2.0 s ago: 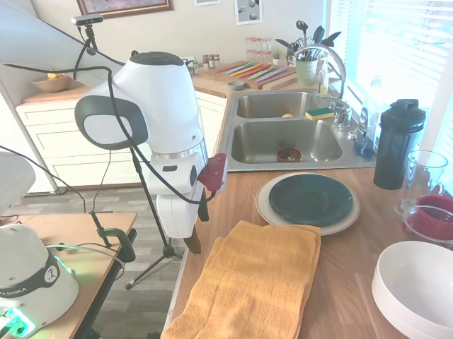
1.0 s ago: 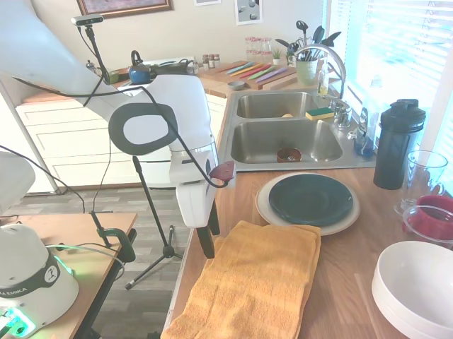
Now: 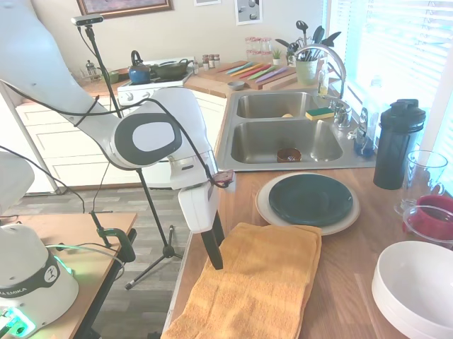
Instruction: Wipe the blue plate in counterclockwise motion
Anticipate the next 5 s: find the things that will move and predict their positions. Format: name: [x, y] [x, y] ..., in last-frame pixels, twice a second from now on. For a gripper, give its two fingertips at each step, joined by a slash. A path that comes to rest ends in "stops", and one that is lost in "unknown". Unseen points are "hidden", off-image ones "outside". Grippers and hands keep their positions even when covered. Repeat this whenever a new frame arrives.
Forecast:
orange towel: [252, 287] [261, 290] [264, 292] [264, 292] [264, 292] [259, 279] [252, 262] [256, 229] [271, 178] [273, 135] [280, 128]
gripper: [221, 265]/[224, 246] [246, 275]/[248, 254] [250, 277]/[251, 254] [251, 268]/[251, 254] [251, 261]/[251, 254] [250, 258]/[250, 258] [251, 229]/[251, 229] [259, 172]/[259, 172] [277, 125]/[277, 125] [275, 67]/[275, 67] [289, 75]/[289, 75]

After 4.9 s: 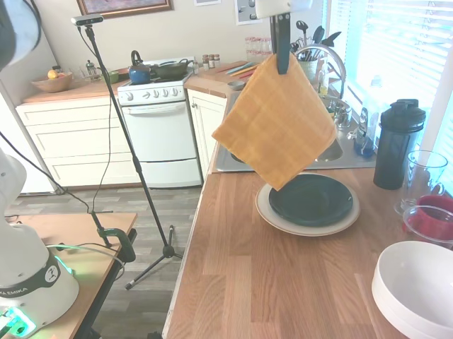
orange towel: [277, 122] [292, 150] [297, 171] [298, 189] [296, 200] [295, 200] [297, 196] [297, 193] [293, 201] [302, 216] [307, 210]
gripper: [284, 68]/[284, 68] [304, 102]/[304, 102] [315, 130]/[315, 130] [322, 164]/[322, 164] [307, 194]/[307, 194] [304, 195]/[304, 195] [305, 178]/[305, 178] [296, 174]/[296, 174] [282, 191]/[282, 191] [287, 207]/[287, 207] [304, 198]/[304, 198]

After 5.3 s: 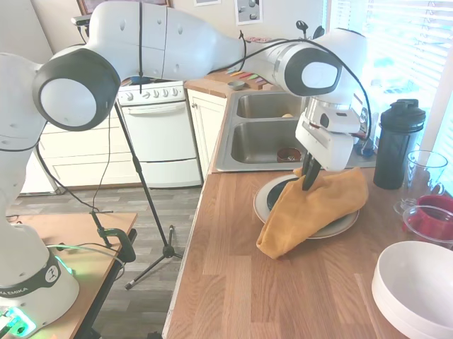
orange towel: [311, 206] [307, 194] [305, 197] [304, 209] [308, 222] [313, 219] [310, 204] [300, 202] [293, 210] [299, 222] [299, 217]
gripper: [308, 185]/[308, 185] [304, 162]/[304, 162] [297, 176]/[297, 176] [284, 199]/[284, 199] [288, 211]/[288, 211] [306, 193]/[306, 193] [307, 175]/[307, 175] [293, 175]/[293, 175] [269, 196]/[269, 196] [275, 211]/[275, 211] [290, 199]/[290, 199]

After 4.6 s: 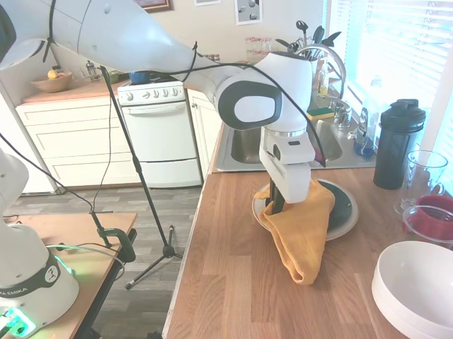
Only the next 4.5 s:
orange towel: [300, 225] [299, 215] [297, 206] [297, 205] [304, 220] [306, 248] [297, 285] [287, 326] [288, 320] [286, 307]
gripper: [278, 210]/[278, 210] [292, 195]/[292, 195] [294, 183]/[294, 183] [278, 192]/[278, 192] [283, 211]/[283, 211] [292, 207]/[292, 207] [275, 255]/[275, 255] [266, 309]/[266, 309] [267, 310]/[267, 310] [249, 289]/[249, 285]

